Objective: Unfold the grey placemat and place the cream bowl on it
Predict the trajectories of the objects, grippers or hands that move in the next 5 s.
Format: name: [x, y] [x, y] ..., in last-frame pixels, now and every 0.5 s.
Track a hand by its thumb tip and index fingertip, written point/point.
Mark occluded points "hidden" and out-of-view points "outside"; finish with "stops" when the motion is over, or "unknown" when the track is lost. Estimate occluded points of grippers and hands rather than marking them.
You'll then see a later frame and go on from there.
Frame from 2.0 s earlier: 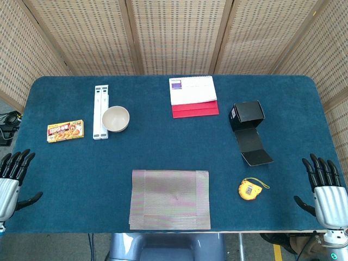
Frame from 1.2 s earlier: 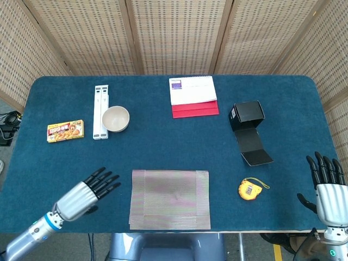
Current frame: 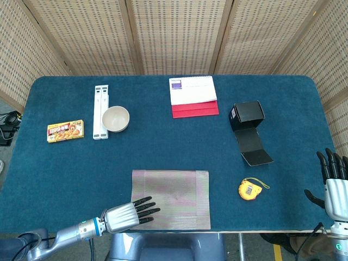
grey placemat: [170, 200] [170, 200] [173, 198] [174, 197] [175, 196] [175, 189] [175, 176] [173, 164] [173, 171] stops
left robot hand: [144, 221]/[154, 219] [146, 222]/[156, 220] [148, 221]/[157, 219] [149, 221]/[156, 219] [151, 219]/[154, 216] [158, 176]/[161, 171] [150, 132]/[153, 128] [134, 116]/[134, 105] [114, 123]/[108, 84] [72, 149]/[62, 108] [55, 158]/[44, 117]
right robot hand: [305, 190]/[318, 152] [305, 190]/[318, 152] [305, 191]/[317, 152] [304, 191]/[316, 153] [303, 192]/[315, 153] [302, 192]/[314, 154] [302, 192]/[313, 154] [302, 192]/[312, 153] [288, 197]/[290, 160] [245, 209]/[229, 183] [204, 213]/[186, 203]

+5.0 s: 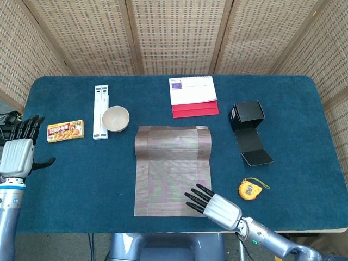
grey placemat: [173, 171] [173, 171] [173, 171] [173, 171] [174, 174] [183, 174] [204, 162] [210, 152] stops
left robot hand: [55, 158]/[44, 117] [56, 158]/[45, 117] [57, 158]/[46, 117] [58, 159]/[48, 118] [59, 160]/[50, 120] [60, 161]/[52, 121] [60, 160]/[52, 120] [61, 160]/[54, 121] [77, 159]/[79, 121] [119, 155]/[138, 129] [148, 153]/[167, 140]
right robot hand: [204, 213]/[186, 203] [198, 212]/[184, 206] [194, 209]/[181, 203] [190, 207]/[180, 201] [191, 209]/[185, 205] [205, 200]/[202, 197] [231, 157]/[226, 155] [239, 138]/[232, 132] [258, 158]/[243, 133] [273, 181]/[270, 146] [273, 182]/[271, 148]

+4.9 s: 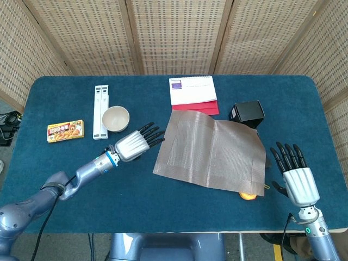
left robot hand: [146, 152]/[165, 139] [158, 154]/[174, 145] [166, 157]/[179, 150] [168, 158]/[179, 153] [170, 157]/[179, 153] [170, 158]/[179, 154] [171, 159]/[178, 156] [168, 162]/[175, 159] [170, 164]/[175, 161] stops

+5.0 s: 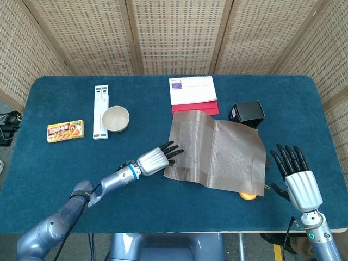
grey placemat: [214, 153] [214, 153] [214, 153] [211, 155] [203, 158] [192, 164] [181, 170] [172, 174] [164, 177] [159, 179] [156, 180]
left robot hand: [171, 165]/[175, 162] [171, 165]/[174, 162] [170, 165]/[173, 162] [164, 167]/[167, 163] [152, 174]/[156, 170] [140, 183]/[144, 180] [131, 192]/[134, 189] [123, 198]/[126, 194] [113, 199]/[116, 196] [107, 200]/[111, 197] [100, 205]/[109, 197]
right robot hand: [272, 184]/[270, 151] [271, 184]/[270, 151] [271, 184]/[270, 151] [271, 185]/[270, 151] [271, 186]/[270, 152] [270, 188]/[269, 154] [269, 190]/[269, 157] [269, 191]/[269, 159] stops

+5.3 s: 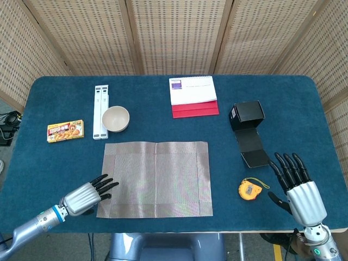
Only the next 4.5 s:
cream bowl: [116, 119] [116, 119] [116, 119] [117, 117] [125, 117] [145, 139] [154, 171] [148, 178] stops
left robot hand: [94, 211]/[111, 196] [94, 179]/[113, 151] [102, 144]/[112, 115] [109, 136]/[115, 120] [116, 135]/[120, 128] [132, 154]/[137, 149] [139, 182]/[143, 178] [133, 188]/[136, 185] [129, 190]/[149, 169] [94, 174]/[101, 139]
right robot hand: [268, 192]/[269, 160] [269, 191]/[269, 159] [269, 188]/[269, 156] [270, 186]/[270, 153] [270, 185]/[270, 152] [270, 187]/[271, 154] [272, 187]/[273, 154] [272, 187]/[273, 154] [272, 188]/[273, 155] [276, 186]/[278, 152]

